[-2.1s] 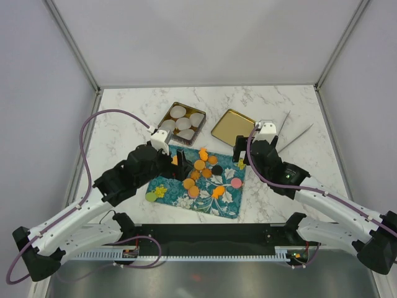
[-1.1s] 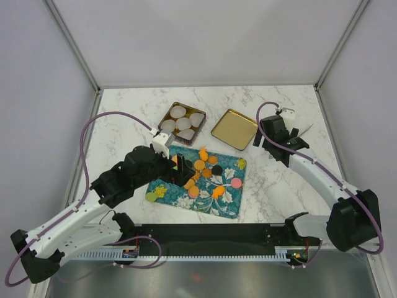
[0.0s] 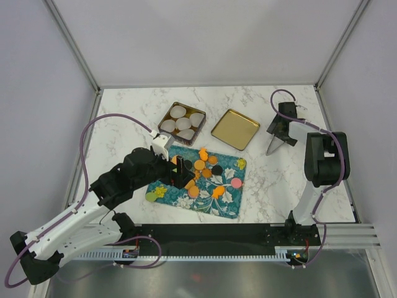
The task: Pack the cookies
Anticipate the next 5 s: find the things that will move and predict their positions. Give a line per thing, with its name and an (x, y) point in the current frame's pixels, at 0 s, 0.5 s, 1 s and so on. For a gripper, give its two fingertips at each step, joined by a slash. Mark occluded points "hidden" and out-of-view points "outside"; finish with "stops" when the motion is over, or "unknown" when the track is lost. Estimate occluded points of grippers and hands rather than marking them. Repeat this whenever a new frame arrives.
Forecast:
metal tongs: (283, 132) (268, 129) (253, 126) (219, 151) (213, 176) (210, 192) (210, 195) (210, 197) (210, 197) (210, 197) (209, 191)
round orange cookie: (194, 191) (194, 191) (194, 191) (194, 191) (194, 191) (194, 191) (194, 189) (194, 189) (194, 189) (194, 189) (193, 182)
robot's left gripper: (177, 165)/(194, 174) (177, 166)/(195, 174) (173, 162)/(192, 169) (151, 150)/(173, 152) (146, 156)/(166, 155) (148, 157)/(167, 155) stops
robot's right gripper: (274, 133)/(289, 142) (275, 131)/(287, 137) (252, 124)/(265, 126) (216, 153)/(227, 149) (211, 185)/(220, 178) (209, 199)/(217, 191) (208, 201)/(216, 192) (207, 203)/(215, 194) (208, 202)/(214, 195) stops

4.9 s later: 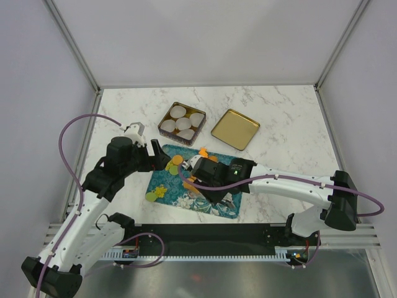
metal tongs: (210, 196) (204, 154) (193, 109) (191, 109) (189, 114) (188, 115) (192, 115) (207, 147) (213, 174) (213, 187) (212, 199)
round orange cookie: (194, 188) (188, 143) (182, 98) (181, 100) (180, 105) (177, 114) stops
robot's right gripper: (209, 200)/(214, 194) (202, 158)/(208, 154) (190, 110)/(196, 108) (187, 112)/(193, 111) (186, 118)/(192, 116) (185, 119)/(194, 116) (188, 118)/(196, 115) (201, 149)/(210, 144) (212, 178)/(220, 173) (208, 193)/(217, 185) (209, 206)/(219, 195)

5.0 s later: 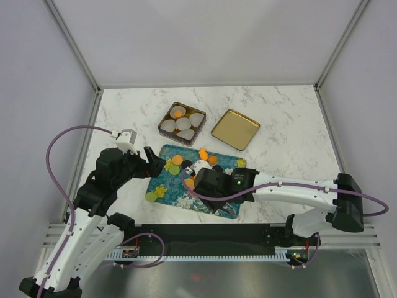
metal tongs: (212, 200) (212, 202) (211, 202) (211, 201) (210, 182) (207, 137) (201, 122) (202, 123) (203, 125) (204, 125) (207, 139)
round pink cookie: (193, 192) hidden hidden hidden (194, 171) (193, 123) (191, 112) (193, 114) (195, 118) (196, 121) (197, 121)
robot's right gripper: (209, 206)/(219, 195) (206, 206)/(215, 196) (205, 207)/(214, 197) (207, 208)/(215, 200) (208, 200)/(214, 194) (204, 137)/(211, 134) (201, 125)/(207, 122) (201, 126)/(207, 124) (201, 129)/(210, 126) (201, 127)/(210, 124) (202, 145)/(211, 140)

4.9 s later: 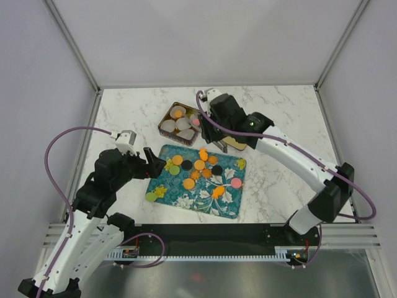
metal tongs: (208, 132) (204, 168) (202, 171) (202, 171) (202, 170) (202, 163) (198, 129) (194, 129) (197, 128) (201, 127) (205, 152)
round black cookie: (187, 165) (187, 165) (187, 164) (187, 164) (187, 163) (188, 156) (184, 118) (184, 122) stops
robot's right gripper: (203, 136)/(212, 131) (202, 172)/(210, 165) (200, 176)/(209, 168) (199, 176)/(208, 168) (199, 176)/(207, 169) (202, 169)/(208, 164) (197, 131)/(203, 127) (193, 133)/(199, 130) (192, 133)/(201, 129) (193, 129)/(201, 126) (199, 163)/(207, 157)

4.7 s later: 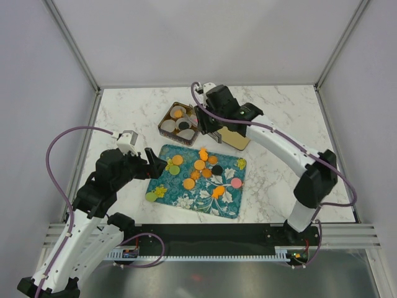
metal tongs: (202, 126) (206, 165) (209, 190) (208, 192) (207, 194) (206, 184) (198, 153) (183, 132) (181, 131) (180, 130) (186, 134)
round orange cookie: (189, 184) (189, 184) (189, 184) (189, 184) (189, 184) (187, 171) (183, 139) (171, 122) (170, 122) (170, 125) (169, 128)
robot's right gripper: (198, 129)/(207, 125) (208, 182)/(216, 176) (206, 195)/(214, 187) (205, 198)/(213, 191) (205, 200)/(213, 193) (204, 196)/(211, 190) (196, 146)/(203, 142) (181, 135)/(187, 132) (179, 133)/(186, 130) (177, 134)/(186, 129) (181, 133)/(190, 129)

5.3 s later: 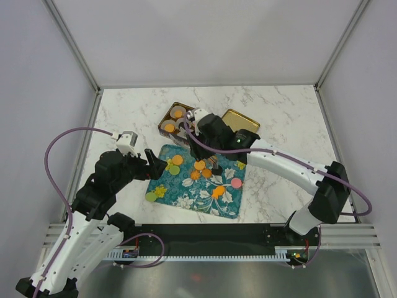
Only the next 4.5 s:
metal tongs: (198, 146) (205, 183) (209, 184) (210, 185) (211, 187) (210, 185) (205, 168) (200, 138) stops
flower-shaped orange cookie: (195, 175) (195, 175) (195, 175) (195, 175) (195, 175) (194, 173) (188, 155) (188, 126) (189, 130) (189, 130)
robot's right gripper: (192, 154)/(201, 148) (200, 187)/(209, 180) (204, 188)/(213, 182) (208, 190)/(216, 184) (209, 192)/(217, 185) (209, 189)/(215, 184) (203, 171)/(209, 167) (198, 141)/(204, 138) stops

